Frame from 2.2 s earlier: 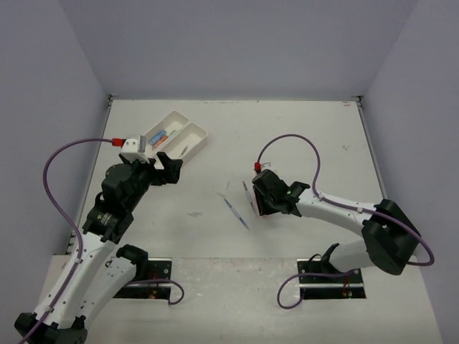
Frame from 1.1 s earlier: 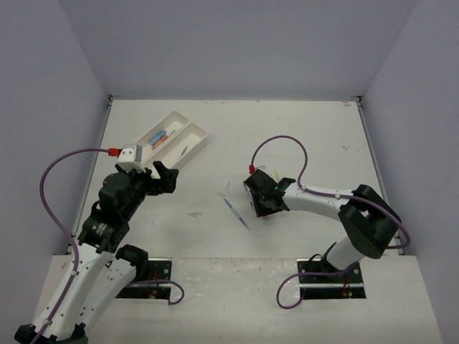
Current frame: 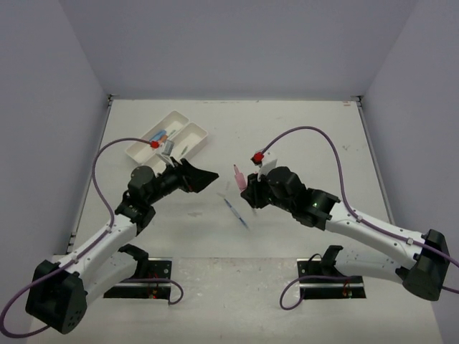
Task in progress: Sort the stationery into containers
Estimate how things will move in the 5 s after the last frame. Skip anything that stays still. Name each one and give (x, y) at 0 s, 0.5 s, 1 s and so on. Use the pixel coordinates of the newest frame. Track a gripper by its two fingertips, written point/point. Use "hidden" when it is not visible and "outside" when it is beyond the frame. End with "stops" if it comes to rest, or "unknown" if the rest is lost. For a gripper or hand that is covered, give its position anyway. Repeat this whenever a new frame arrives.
pink highlighter: (241, 181) (233, 181) (224, 181) (218, 179) (214, 175) (214, 177) (214, 181) (218, 184) (222, 187) (219, 191) (213, 195)
robot's left gripper: (205, 172)/(217, 174) (222, 167)/(227, 171) (222, 164)/(223, 164) (220, 166)/(221, 166) (219, 163)/(220, 163) (220, 169)/(221, 170) (221, 171)/(222, 174) (205, 145)/(215, 148) (225, 180)/(225, 170) (229, 182)/(221, 176) (230, 180)/(222, 176)
robot's right gripper: (242, 194)/(247, 191) (227, 193)/(232, 189) (223, 191)/(228, 187) (219, 194)/(224, 190) (219, 202)/(225, 197) (214, 192)/(220, 189) (211, 188)/(212, 187) (224, 208)/(225, 206) (232, 208)/(230, 204) (224, 205)/(223, 202) (221, 203)/(220, 201)

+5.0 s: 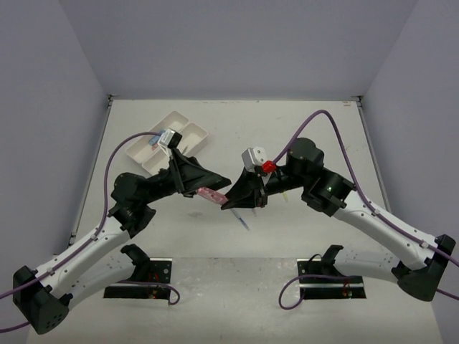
pink highlighter: (213, 196) (216, 187) (223, 189) (232, 197) (229, 192) (229, 191) (213, 165) (197, 140) (184, 120) hidden (171, 131)
robot's left gripper: (230, 180)/(221, 176) (231, 180)/(225, 177) (215, 154)/(222, 154) (213, 146)/(222, 158) (228, 175)/(228, 186) (230, 181)/(229, 183) (222, 173)/(221, 175) (211, 139)/(213, 139) (172, 98)/(173, 99) (161, 119)/(170, 122) (145, 105)/(171, 101)
robot's right gripper: (221, 204)/(220, 201) (222, 197)/(221, 195) (226, 199)/(226, 196) (231, 206)/(232, 204) (229, 203)/(229, 201) (228, 201)/(228, 199) (223, 189)/(223, 187) (223, 188)/(233, 168) (255, 181)/(277, 167) (259, 182)/(281, 169) (245, 182)/(267, 174)

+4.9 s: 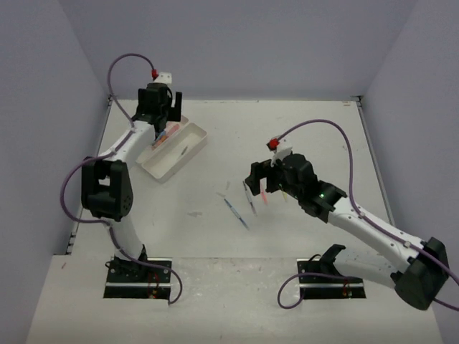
orange pen: (261, 188) (261, 188) (264, 185) (266, 183) (274, 179) (278, 175) stops
clear pen cap: (221, 194) (221, 194) (221, 194) (221, 194) (221, 194) (221, 194) hidden hidden (222, 181) (225, 163) (225, 164)
clear pen cap: (228, 186) (228, 186) (228, 186) (228, 186) (228, 186) hidden hidden hidden (244, 174) stops
robot's left gripper: (149, 110)/(173, 112) (147, 136)/(170, 128) (150, 158)/(174, 153) (178, 176)/(202, 171) (199, 192)/(219, 176) (216, 193)/(220, 189) (216, 199)/(220, 195) (215, 196)/(219, 192) (213, 175)/(225, 167) (208, 163)/(219, 156) (214, 163)/(223, 157)
robot's right gripper: (247, 180)/(270, 171) (256, 185)/(268, 182) (259, 189)/(267, 187) (262, 187)/(263, 187) (277, 174)/(277, 174) stops

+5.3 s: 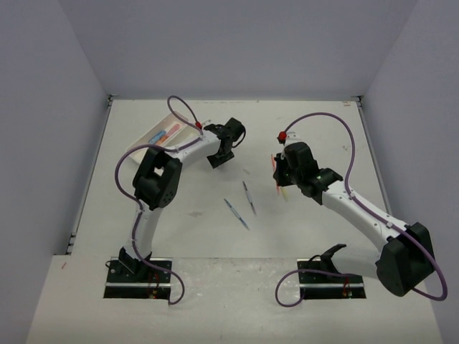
orange pen: (275, 175) (274, 175) (260, 179) (244, 191) (242, 193) (242, 193) (242, 192) (241, 191) (237, 184) (233, 176) (232, 176)
clear pen cap: (225, 164) (225, 165) (230, 164) (240, 165) (240, 166) (240, 164) (241, 163) (240, 163) (233, 159) (229, 154) (228, 155)
robot's left gripper: (214, 165)/(222, 161) (218, 167)/(218, 167) (223, 170)/(223, 170) (243, 159)/(243, 159) (239, 161)/(239, 161) (238, 158)/(238, 158) (240, 158)/(240, 158) (240, 159)/(240, 159) (232, 158)/(232, 158) stops
robot's right gripper: (276, 175)/(277, 175) (276, 175)/(276, 175) (258, 182)/(259, 182) (239, 199)/(239, 199) (242, 194)/(242, 193) (242, 195)/(242, 195) (242, 194)/(242, 193) (242, 192)/(242, 192) (237, 183)/(238, 183) (235, 175)/(235, 175) (231, 180)/(232, 179)

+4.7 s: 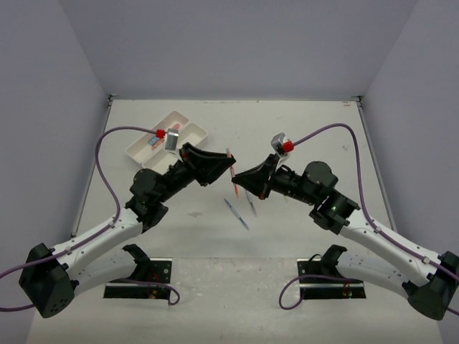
orange pen: (232, 173) (232, 177) (232, 178) (232, 178) (230, 177) (224, 177) (218, 175) (215, 162) hidden hidden hidden
robot's left gripper: (232, 155)/(234, 158) (235, 159)/(235, 160) (234, 154)/(238, 163) (235, 151)/(237, 154) (231, 153)/(232, 153) (219, 151)/(219, 151) (220, 146)/(220, 146) (215, 125)/(215, 125) (182, 106)/(182, 106) (182, 128)/(182, 128) (185, 128)/(185, 128)
robot's right gripper: (233, 177)/(234, 177) (228, 183)/(230, 179) (224, 180)/(225, 179) (225, 181)/(225, 180) (222, 177)/(223, 176) (213, 176)/(214, 175) (212, 174)/(213, 172) (242, 165)/(256, 153) (270, 164)/(291, 155) (273, 166)/(295, 157) (273, 165)/(296, 157)

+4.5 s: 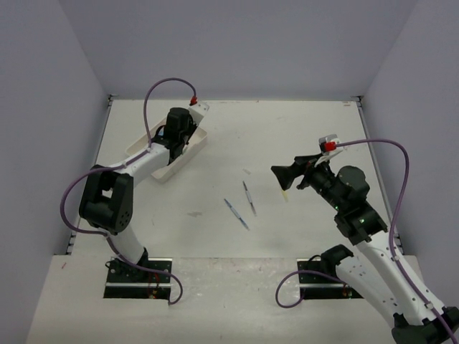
yellow pen: (281, 185) (281, 185) (281, 185) (281, 185) (281, 185) (281, 185) (281, 185) (283, 183) (283, 183) (285, 180) (292, 168)
robot's left gripper: (182, 128)/(182, 128) (185, 128)/(185, 128) (186, 128)/(186, 128) (187, 129)/(188, 129) (182, 135)/(193, 143) (171, 93)/(199, 98) (169, 143)/(195, 144) (175, 150)/(199, 150) (174, 150)/(199, 150) (175, 151)/(199, 149) (214, 160)/(238, 154)
robot's right gripper: (273, 166)/(295, 157) (273, 165)/(295, 157) (272, 166)/(294, 157) (272, 166)/(294, 158) (271, 167)/(293, 159) (263, 173)/(284, 170) (280, 181)/(291, 180) (282, 184)/(286, 183) (280, 181)/(285, 180) (282, 181)/(283, 181) (294, 163)/(295, 163)

